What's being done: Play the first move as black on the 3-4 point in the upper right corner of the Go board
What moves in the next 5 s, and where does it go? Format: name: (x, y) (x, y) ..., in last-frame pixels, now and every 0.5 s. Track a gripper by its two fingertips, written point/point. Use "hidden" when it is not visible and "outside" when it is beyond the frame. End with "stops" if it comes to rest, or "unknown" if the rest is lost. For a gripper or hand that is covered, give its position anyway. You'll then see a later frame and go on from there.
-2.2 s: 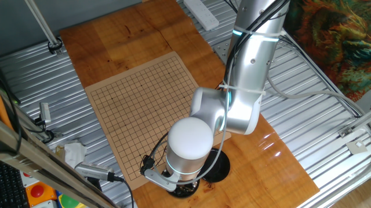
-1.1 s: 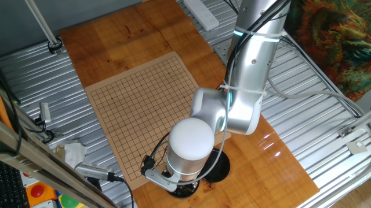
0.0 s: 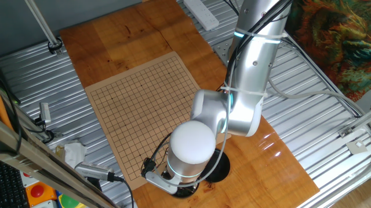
gripper: (179, 184)/(175, 182) (178, 184)/(176, 183) (178, 183)/(176, 182) (178, 184)/(176, 183) (178, 182)/(176, 181) (174, 178)/(173, 177) (172, 177)/(171, 175) stops

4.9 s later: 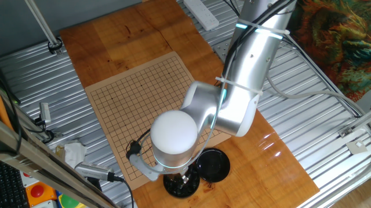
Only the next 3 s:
gripper: (172, 176)/(171, 174) (173, 176)/(171, 175) (175, 177)/(169, 174) (179, 179)/(165, 172) (179, 179)/(165, 172) (180, 179)/(166, 170) (182, 181)/(162, 161)

